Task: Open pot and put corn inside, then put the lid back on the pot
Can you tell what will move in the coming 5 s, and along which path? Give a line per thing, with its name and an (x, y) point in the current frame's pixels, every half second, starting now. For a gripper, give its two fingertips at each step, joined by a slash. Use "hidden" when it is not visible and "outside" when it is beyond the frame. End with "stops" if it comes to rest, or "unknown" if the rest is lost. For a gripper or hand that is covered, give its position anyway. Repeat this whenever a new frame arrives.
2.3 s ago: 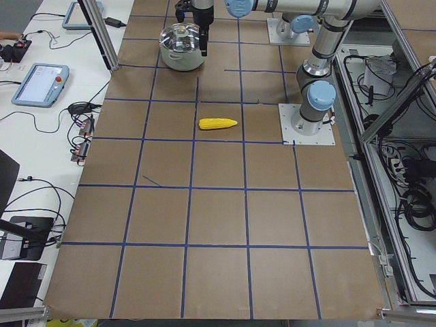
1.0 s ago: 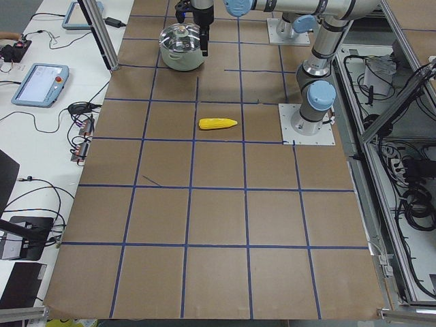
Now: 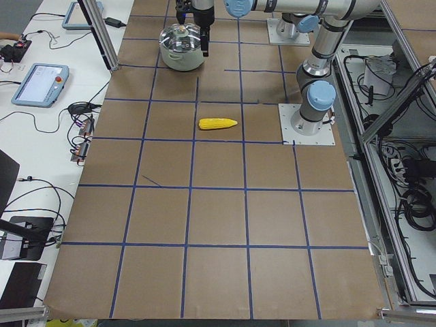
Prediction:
robot's right gripper: (183, 26)/(181, 16) (183, 26)/(182, 16) (183, 26)/(181, 16) (183, 26)/(181, 16) (182, 25)/(181, 15) (183, 26)/(181, 16) (182, 30)/(181, 20) (183, 33)/(181, 23) (182, 35)/(181, 26) (181, 33)/(181, 28) (183, 25)/(182, 20)

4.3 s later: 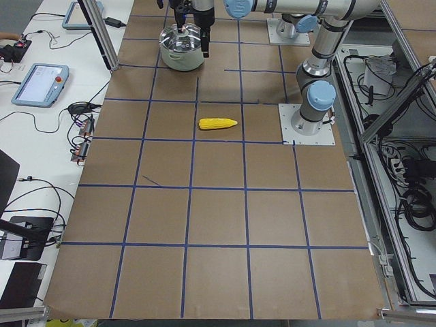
yellow corn cob: (217, 123) (217, 123) (217, 123) (217, 123) (217, 123) (217, 123) (214, 112) (209, 99) (198, 67) (189, 43) (184, 36)
glass pot lid: (181, 37) hidden hidden hidden hidden (208, 2) (208, 2) (208, 2) hidden hidden hidden
robot's left gripper: (206, 57)/(207, 43) (206, 57)/(207, 43) (206, 58)/(207, 44) (204, 80)/(205, 65) (205, 114)/(206, 99) (210, 128)/(210, 115) (211, 124)/(211, 118) (203, 101)/(203, 98) (192, 66)/(192, 63) (183, 44)/(183, 41) (176, 34)/(176, 32)
robot's right gripper: (181, 34)/(180, 28) (182, 32)/(181, 26) (185, 11)/(184, 6) outside outside outside stops

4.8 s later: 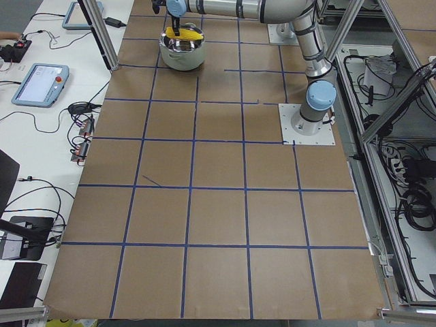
yellow corn cob: (184, 34) (183, 38) (182, 42) stops
glass pot lid: hidden hidden hidden hidden hidden hidden (188, 29) (186, 32) (183, 35) stops
robot's left gripper: (178, 36)/(178, 33) (175, 37)/(175, 32) (173, 40)/(174, 28) (173, 45)/(176, 33) (187, 55)/(190, 42) (199, 52)/(202, 39) (203, 52)/(205, 38) (203, 54)/(204, 40) stops
robot's right gripper: outside outside outside outside outside (196, 11)/(195, 6) (188, 26)/(187, 21) (184, 29)/(183, 24) (184, 32)/(182, 27) stops

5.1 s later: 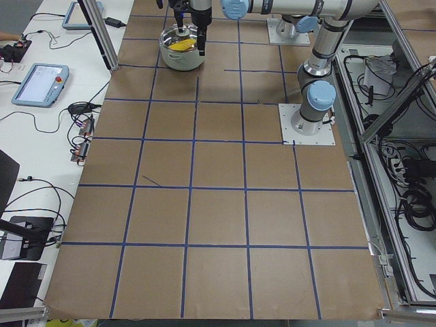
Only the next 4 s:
robot's right gripper: (182, 33)/(181, 28) (182, 33)/(181, 28) (181, 33)/(180, 27) (180, 32)/(178, 23) (179, 27)/(177, 17) (185, 15)/(183, 5) outside outside (230, 1)/outside

